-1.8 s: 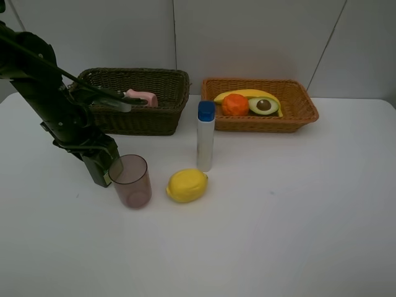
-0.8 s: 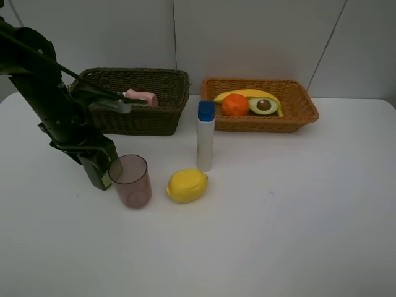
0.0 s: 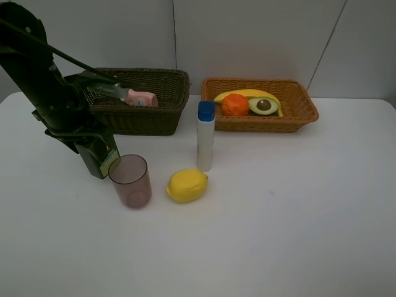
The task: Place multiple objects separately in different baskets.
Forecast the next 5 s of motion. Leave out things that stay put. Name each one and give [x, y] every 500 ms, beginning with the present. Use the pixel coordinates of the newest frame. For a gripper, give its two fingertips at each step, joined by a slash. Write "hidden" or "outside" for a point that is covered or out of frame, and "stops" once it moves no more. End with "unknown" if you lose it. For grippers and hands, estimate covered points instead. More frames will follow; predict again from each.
dark green bottle: [96, 151] [97, 134] [98, 99] [99, 66] [108, 60] [111, 81] [108, 90] stops
robot gripper: [79, 153]/[99, 153] [80, 136]/[102, 136] [82, 99]/[103, 102] [84, 63]/[105, 69] [97, 56]/[113, 63] [104, 72]/[117, 79] [105, 66]/[116, 74] [100, 63]/[111, 72] [100, 62]/[110, 72] [95, 59]/[105, 67] [82, 70]/[96, 78]

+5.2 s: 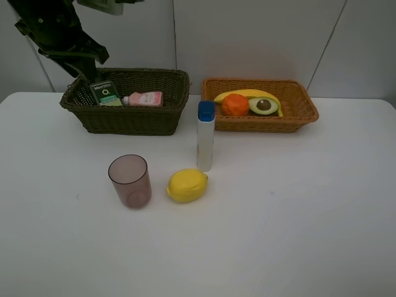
robot gripper: [76, 76]/[92, 84] [73, 87]/[97, 95] [85, 81]/[111, 90] [112, 91]/[138, 110] [98, 129]/[118, 147] [94, 133]/[115, 153] [98, 140]/[120, 161] [105, 152]/[127, 171] [107, 160]/[128, 177] [109, 165]/[126, 180] [114, 168]/[122, 177]

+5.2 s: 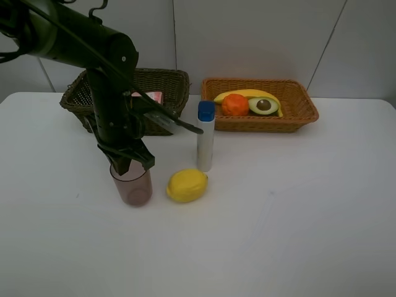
translucent mauve cup: [132, 179] [130, 180] [129, 180] [130, 168] [132, 147] [131, 121] [125, 85] [119, 61] [123, 67] [127, 83] [130, 97]
robot gripper: [115, 170]/[121, 176] [114, 170]/[119, 177] [112, 171]/[118, 177] [113, 159]/[118, 165] [114, 138]/[120, 144] [114, 112]/[119, 118] [108, 77]/[113, 83] [103, 53]/[107, 58] [108, 59]/[113, 63] [109, 65]/[121, 72] [105, 66]/[127, 76]

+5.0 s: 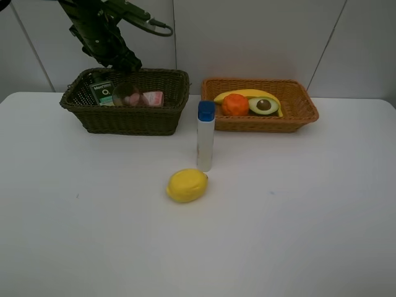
robot gripper: [106, 67]/[127, 75] [101, 62]/[129, 76] [101, 62]/[129, 76] [100, 59]/[130, 74] [95, 51]/[128, 66] [97, 55]/[131, 71] [114, 65]/[148, 83] [138, 75]/[176, 90] [158, 92]/[202, 103] [175, 110]/[220, 119] [186, 119]/[227, 127]

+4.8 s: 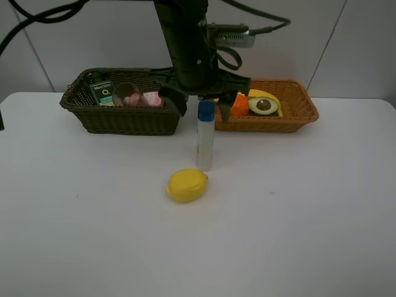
white bottle with blue cap: [205, 136] [205, 136] [205, 136] [205, 136] [201, 136] [200, 136] [197, 136] [192, 118] [178, 92] [166, 58] [153, 51]
robot gripper: [183, 117]/[225, 124] [192, 123]/[232, 130] [183, 123]/[223, 131] [182, 128]/[218, 137] [189, 132]/[211, 137] [191, 132]/[210, 137] [187, 132]/[207, 137] [182, 114]/[203, 120] [166, 84]/[189, 91] [153, 50]/[176, 56] [139, 43]/[160, 49]

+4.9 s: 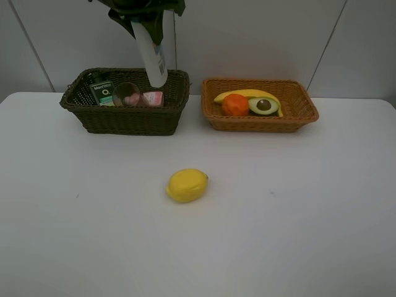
white bottle with blue cap: [150, 48] [161, 60] [159, 76] [161, 83] [162, 85] [163, 86] [165, 86] [166, 85] [163, 84] stops
robot gripper: [136, 40]/[158, 45] [149, 53]/[168, 60] [149, 69]/[166, 77] [151, 75]/[168, 83] [152, 78]/[169, 87] [153, 80]/[169, 89] [150, 79]/[171, 89] [145, 75]/[171, 87] [140, 66]/[170, 79] [156, 54]/[189, 71] [172, 42]/[208, 62]

